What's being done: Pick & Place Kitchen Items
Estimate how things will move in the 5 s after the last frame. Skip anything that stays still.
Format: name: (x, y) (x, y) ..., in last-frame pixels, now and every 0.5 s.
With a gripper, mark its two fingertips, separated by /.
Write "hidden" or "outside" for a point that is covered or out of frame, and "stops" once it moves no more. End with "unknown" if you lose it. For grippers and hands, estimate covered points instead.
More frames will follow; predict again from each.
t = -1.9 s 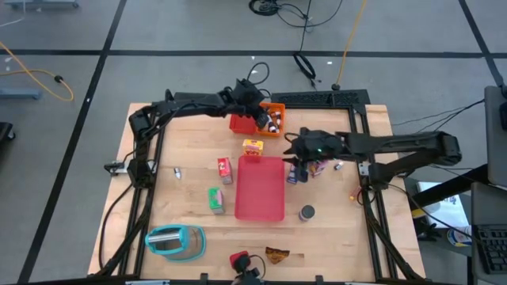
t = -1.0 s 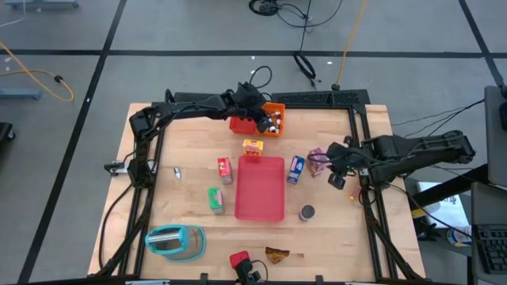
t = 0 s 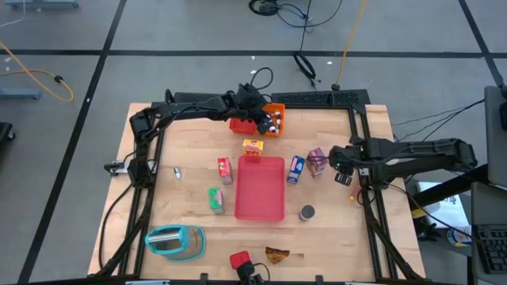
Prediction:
robot's right gripper: (342, 165)/(345, 158) (342, 168)/(345, 160) (340, 170)/(344, 162) (340, 169)/(344, 162) (341, 165)/(348, 160) (338, 167)/(345, 166) (337, 164)/(345, 165) (337, 167)/(344, 169) (338, 167)/(345, 169) (342, 165)/(347, 167) (338, 161)/(340, 161)

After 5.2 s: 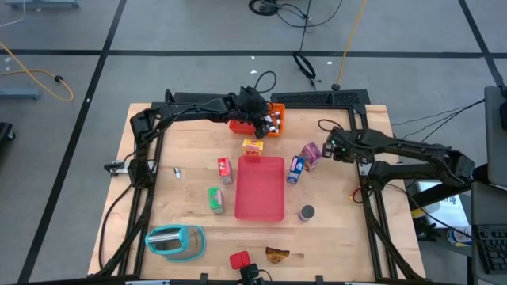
robot's left gripper: (266, 115)/(270, 122) (265, 113)/(268, 120) (261, 110)/(264, 118) (254, 119)/(257, 127) (251, 131)/(253, 140) (248, 138)/(251, 146) (249, 141)/(252, 150) stops
robot's right gripper: (337, 158)/(339, 159) (330, 145)/(332, 144) (309, 127)/(311, 127) (290, 122)/(291, 121) (275, 117)/(277, 116) (271, 117)/(277, 112) (290, 134)/(295, 128) (310, 155)/(315, 150) (313, 160)/(318, 154) (313, 157)/(318, 150) (312, 157)/(321, 148)

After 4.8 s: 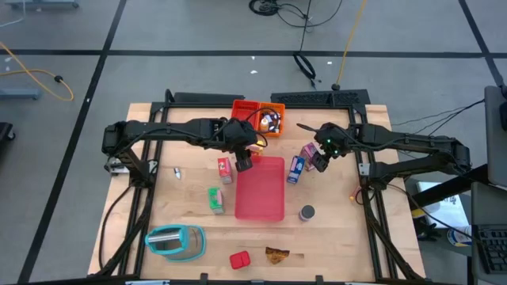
purple carton: (311, 156) (311, 155) (310, 152) (304, 139) (286, 148) (272, 166) (269, 172) (271, 172) (274, 170) stops
robot's right gripper: (312, 159)/(320, 149) (308, 159)/(317, 151) (312, 156)/(315, 153) (306, 143)/(307, 142) (290, 151)/(290, 151) (278, 172)/(278, 171) (274, 179)/(275, 178) (275, 175)/(276, 172) (276, 163)/(278, 158) (291, 163)/(293, 156) (300, 158)/(304, 152)

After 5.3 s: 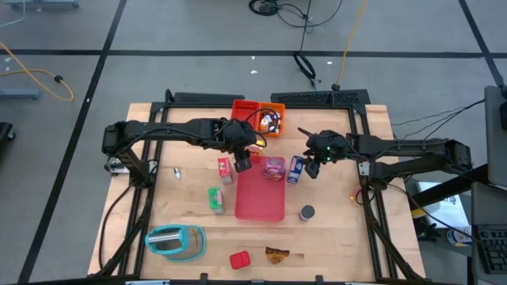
blue milk carton: (295, 169) (295, 169) (295, 169) (296, 168) (297, 174) (291, 183) (282, 189) (280, 188) (268, 185) (260, 186) (258, 187)
robot's right gripper: (299, 161)/(302, 155) (297, 161)/(300, 155) (299, 158)/(299, 158) (299, 155)/(299, 155) (302, 157)/(302, 157) (292, 172)/(292, 172) (285, 176)/(285, 176) stops

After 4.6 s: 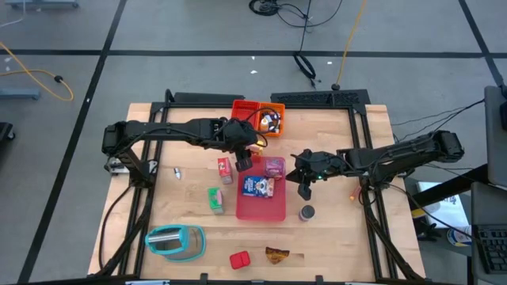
yellow carton: (253, 148) (253, 148) (253, 148) (253, 148) (258, 147) (259, 146) (255, 146) (252, 150) (252, 156) (253, 160) (253, 163)
robot's left gripper: (250, 141)/(252, 151) (247, 135)/(249, 144) (245, 137)/(246, 146) (245, 137)/(246, 146) (251, 140)/(252, 149) (252, 146)/(252, 147) (249, 142)/(249, 143) (246, 149)/(246, 149) (246, 155)/(246, 156) (246, 158)/(246, 158) (246, 155)/(247, 160)

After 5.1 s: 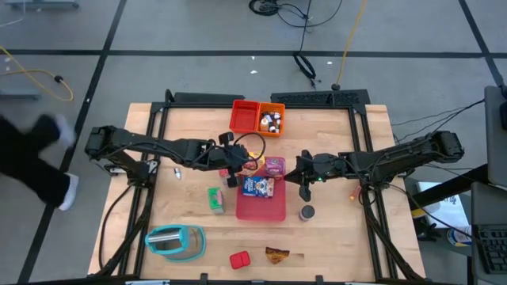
robot's left gripper: (246, 155)/(247, 160) (254, 155)/(255, 160) (258, 155)/(259, 160) (246, 154)/(247, 159) (219, 156)/(222, 160) (217, 159)/(221, 163) (216, 161)/(220, 165) (216, 161)/(219, 164) (220, 162)/(223, 165) (224, 160)/(231, 168) (212, 159)/(223, 168)

